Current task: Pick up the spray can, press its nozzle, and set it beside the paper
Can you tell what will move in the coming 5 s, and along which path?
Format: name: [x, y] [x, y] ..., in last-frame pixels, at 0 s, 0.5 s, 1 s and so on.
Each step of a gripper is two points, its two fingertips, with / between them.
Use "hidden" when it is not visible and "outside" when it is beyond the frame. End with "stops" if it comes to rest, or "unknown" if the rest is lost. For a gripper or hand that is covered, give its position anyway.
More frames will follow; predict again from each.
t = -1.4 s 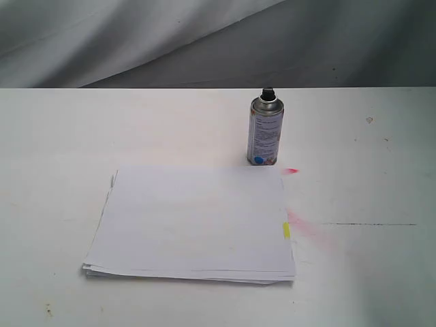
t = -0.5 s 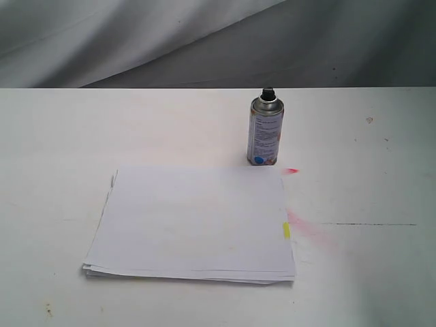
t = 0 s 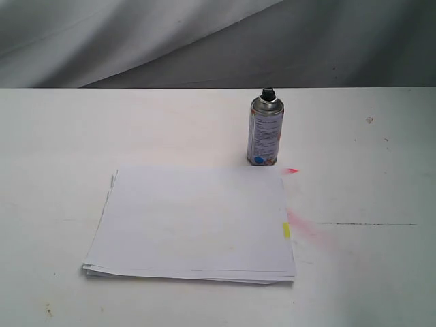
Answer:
silver spray can with black nozzle: [266, 129] [266, 129] [266, 129] [266, 129] [266, 129] [266, 129] [266, 129] [266, 129] [266, 129] [260, 124] [254, 120]
robot's right gripper: outside [340, 89]/[340, 89] [292, 145]/[292, 145] [285, 156]/[285, 155] [268, 161]/[311, 150] [263, 148]/[306, 138] [247, 134]/[287, 124] [241, 136]/[279, 128] [247, 135]/[275, 129] [255, 102]/[286, 85] [277, 123]/[304, 91]

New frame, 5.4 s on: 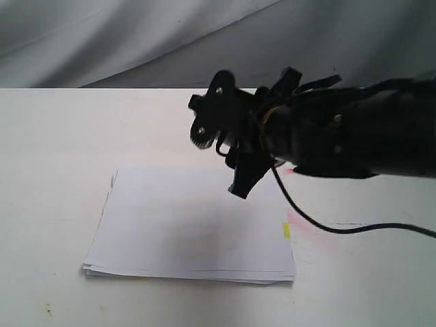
silver spray can with black nozzle: [249, 116] [242, 127] [234, 138] [230, 145] stops
robot's left gripper: outside outside outside outside outside outside outside outside [37, 61]/[37, 61] [131, 119]/[131, 119] [126, 120]/[126, 120]
robot's right gripper: [237, 151]/[254, 113] [237, 160]/[247, 122] [228, 165]/[237, 127] [224, 167]/[233, 129] stops

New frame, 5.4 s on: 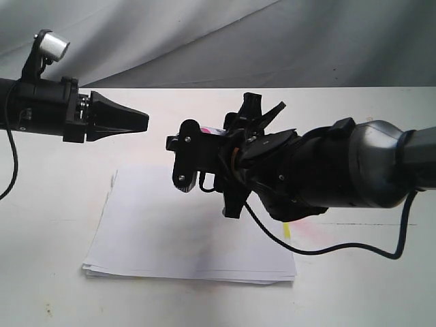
silver spray can with black nozzle: [229, 146] [229, 146] [229, 146] [229, 146] [230, 146] [230, 146] [234, 146] [237, 146] [240, 145] stops
robot's left gripper: [148, 122]/[148, 122] [148, 136]/[148, 136] [149, 133]/[149, 133] [164, 140]/[164, 140] [185, 155]/[185, 155] [154, 139]/[154, 139] [175, 148]/[175, 148] [182, 147]/[182, 147] [182, 146]/[182, 146] [186, 147]/[186, 147] [187, 149]/[187, 149]
robot's right gripper: [225, 168]/[232, 129] [225, 168]/[232, 129] [225, 168]/[232, 129] [225, 168]/[232, 129] [226, 167]/[233, 129] [226, 167]/[233, 129] [229, 167]/[235, 129] [234, 166]/[241, 129] [234, 166]/[241, 129] [235, 167]/[243, 129] [238, 167]/[245, 130]

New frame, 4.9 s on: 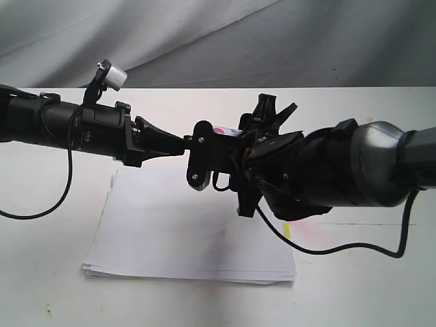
silver spray can with black nozzle: [244, 146] [232, 148] [230, 146] [243, 121] [287, 72] [308, 98] [307, 105] [283, 101] [278, 117] [279, 125] [280, 127]
robot's left gripper: [187, 149]/[187, 149] [154, 128]/[154, 128] [152, 130]/[152, 130] [152, 131]/[152, 131] [151, 135]/[151, 135] stops
robot's right gripper: [238, 167]/[245, 130] [227, 169]/[233, 131] [227, 169]/[233, 131] [227, 146]/[243, 107] [277, 63]/[319, 41] [290, 142]/[327, 127] [283, 104]/[316, 94] [259, 104]/[288, 96] [259, 129]/[285, 120] [260, 132]/[286, 123] [257, 134]/[291, 123]

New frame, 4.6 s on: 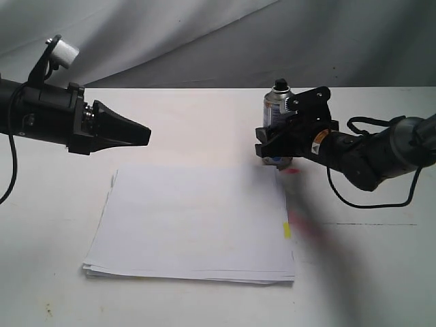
robot's left gripper: [151, 137]/[151, 137] [151, 137]/[151, 137] [146, 101]/[146, 101] outside [6, 129]/[6, 129] [25, 172]/[25, 172] [40, 189]/[40, 189] [45, 199]/[45, 199] [38, 188]/[38, 188] [37, 184]/[37, 184] [19, 173]/[19, 173]
robot's right gripper: [260, 132]/[286, 124] [257, 136]/[292, 125] [275, 82]/[319, 69] outside outside outside outside outside outside outside outside

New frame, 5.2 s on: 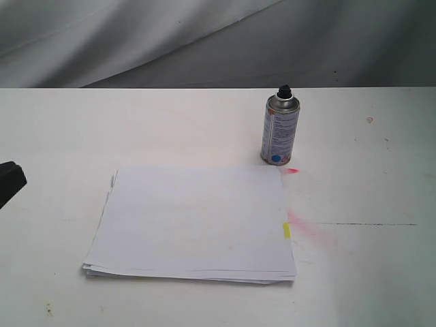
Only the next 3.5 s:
robot's left gripper: [21, 174]/[21, 174] outside outside outside outside stops

